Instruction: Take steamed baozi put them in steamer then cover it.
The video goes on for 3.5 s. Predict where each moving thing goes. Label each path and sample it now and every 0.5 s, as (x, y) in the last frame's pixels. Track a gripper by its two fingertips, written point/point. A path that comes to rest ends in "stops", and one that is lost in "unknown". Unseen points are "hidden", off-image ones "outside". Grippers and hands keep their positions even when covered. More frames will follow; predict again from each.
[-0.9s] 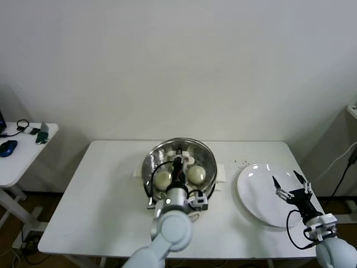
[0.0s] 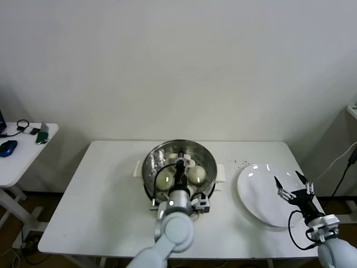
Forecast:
robot's left gripper: (181, 149)/(182, 151) (180, 150)/(180, 151) (180, 148)/(180, 152) (177, 144)/(179, 159) (166, 145)/(171, 161) (142, 149)/(153, 165) (110, 154)/(134, 167) (87, 176)/(114, 181)
robot's right gripper: (297, 170)/(275, 175) (297, 170)/(276, 175) (299, 170)/(277, 175) (300, 169)/(278, 174) (300, 169)/(278, 173) (297, 165)/(275, 170) (286, 164)/(265, 170) (280, 167)/(259, 173)

